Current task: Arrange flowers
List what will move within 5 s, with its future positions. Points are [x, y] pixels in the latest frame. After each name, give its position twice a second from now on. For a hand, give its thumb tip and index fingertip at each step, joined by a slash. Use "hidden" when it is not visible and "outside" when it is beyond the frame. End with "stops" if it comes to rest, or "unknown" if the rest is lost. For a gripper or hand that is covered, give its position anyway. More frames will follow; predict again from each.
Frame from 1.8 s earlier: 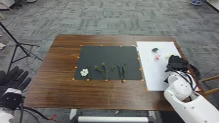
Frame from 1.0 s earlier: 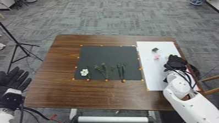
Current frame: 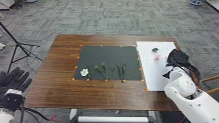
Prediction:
round pale blue flower: hidden [142, 54] [117, 53] [94, 57] [87, 61] [89, 58] [88, 61] stops
left robot hand: [3, 72]/[18, 68] [3, 73]/[18, 68] [4, 70]/[19, 66] [8, 68]/[23, 64] [14, 66]/[28, 63] [20, 65]/[34, 62] [21, 64]/[34, 60] [20, 64]/[33, 60] [19, 64]/[33, 61] [12, 67]/[27, 63] [6, 70]/[21, 66]
right robot hand: [168, 62]/[169, 58] [148, 57]/[146, 53] [118, 55]/[116, 50] [96, 58]/[92, 54] [88, 62]/[84, 57] [90, 59]/[87, 55] [89, 62]/[85, 57] [89, 63]/[85, 56] [90, 64]/[86, 56] [100, 52]/[99, 45] [144, 51]/[148, 43]

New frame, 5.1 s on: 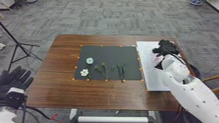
sky blue flower: hidden hidden hidden hidden [182, 64] [182, 64] hidden hidden [159, 55] [115, 57] [97, 59]
left robot hand: [5, 71]/[20, 67] [6, 72]/[20, 67] [5, 73]/[20, 68] [3, 74]/[18, 70] [3, 75]/[18, 70] [4, 74]/[19, 70] [6, 72]/[21, 68] [6, 72]/[21, 67] [7, 71]/[22, 67] [8, 70]/[23, 66] [13, 68]/[27, 64]
right robot hand: [154, 52]/[159, 44] [162, 62]/[164, 57] [172, 64]/[172, 60] [181, 65]/[180, 60] [186, 66]/[184, 61] [181, 67]/[181, 63] [180, 67]/[179, 64] [179, 66]/[178, 62] [162, 61]/[158, 55] [117, 59]/[115, 55] [99, 60]/[96, 57]

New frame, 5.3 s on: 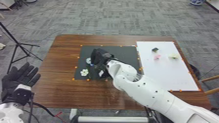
sky blue flower: [93, 64] [98, 63] stops
left robot hand: [14, 67]/[28, 63] [14, 67]/[29, 63] [13, 67]/[27, 64] [11, 68]/[25, 64] [9, 70]/[23, 66] [9, 71]/[23, 67] [14, 71]/[27, 67] [14, 72]/[28, 68] [13, 72]/[27, 68] [9, 72]/[23, 68] [9, 70]/[24, 66]
right robot hand: [95, 65]/[92, 61] [99, 65]/[96, 61] [99, 65]/[96, 60] [108, 59]/[106, 52] [136, 54]/[136, 46] [158, 64]/[157, 55] [155, 61]/[154, 52] [158, 58]/[157, 52] [156, 56]/[156, 53] [144, 53]/[141, 51] [125, 57]/[123, 54]

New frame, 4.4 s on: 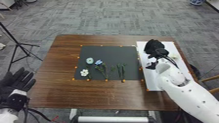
pink flower: hidden hidden [106, 60] [107, 61] [107, 63] [109, 63] [110, 63] stops
left robot hand: [9, 72]/[23, 68] [9, 70]/[24, 66] [10, 68]/[24, 65] [9, 69]/[23, 65] [7, 70]/[22, 65] [7, 70]/[22, 66] [6, 70]/[21, 65] [7, 70]/[22, 66] [6, 70]/[21, 66] [3, 70]/[19, 66] [1, 70]/[16, 65]
right robot hand: [147, 53]/[145, 50] [129, 56]/[127, 53] [111, 60]/[108, 57] [108, 62]/[104, 58] [108, 63]/[104, 58] [110, 63]/[106, 58] [111, 64]/[107, 59] [112, 59]/[110, 54] [122, 56]/[121, 49] [146, 52]/[145, 45] [170, 48]/[169, 40]

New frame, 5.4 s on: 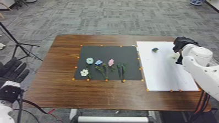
cream carnation flower: [174, 56] [174, 57] [173, 58] [159, 58] [144, 59] [129, 60] [119, 59] [120, 59] [119, 62] stops
left robot hand: [0, 63]/[15, 58] [2, 59]/[17, 54] [4, 51]/[18, 47] [4, 52]/[19, 48] [5, 53]/[19, 49] [6, 54]/[21, 50] [10, 55]/[24, 51] [10, 55]/[25, 52] [10, 55]/[25, 53] [10, 56]/[24, 53] [11, 58]/[25, 54]
right robot hand: [175, 51]/[175, 43] [175, 57]/[174, 51] [175, 60]/[175, 56] [161, 60]/[160, 56] [147, 61]/[146, 56] [133, 61]/[132, 56] [123, 60]/[121, 55] [124, 60]/[121, 55] [124, 62]/[120, 56] [130, 58]/[128, 51] [142, 52]/[142, 43]

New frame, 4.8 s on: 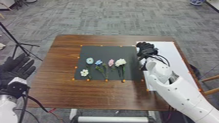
dark blue-green flower: [155, 50] hidden hidden hidden hidden hidden hidden hidden [129, 71] [128, 72] [128, 73]
left robot hand: [10, 57]/[24, 54] [12, 59]/[27, 55] [12, 59]/[27, 55] [12, 59]/[27, 55] [9, 59]/[25, 55] [8, 57]/[23, 53] [8, 56]/[24, 53] [6, 57]/[22, 53] [5, 57]/[22, 54] [3, 56]/[20, 53] [2, 56]/[19, 52]
right robot hand: [138, 55]/[137, 45] [149, 48]/[150, 39] [151, 50]/[151, 42] [152, 51]/[152, 45] [151, 51]/[149, 46] [142, 57]/[140, 52] [134, 67]/[131, 62] [131, 69]/[127, 63] [128, 69]/[126, 62] [135, 56]/[133, 49] [142, 43]/[141, 36]

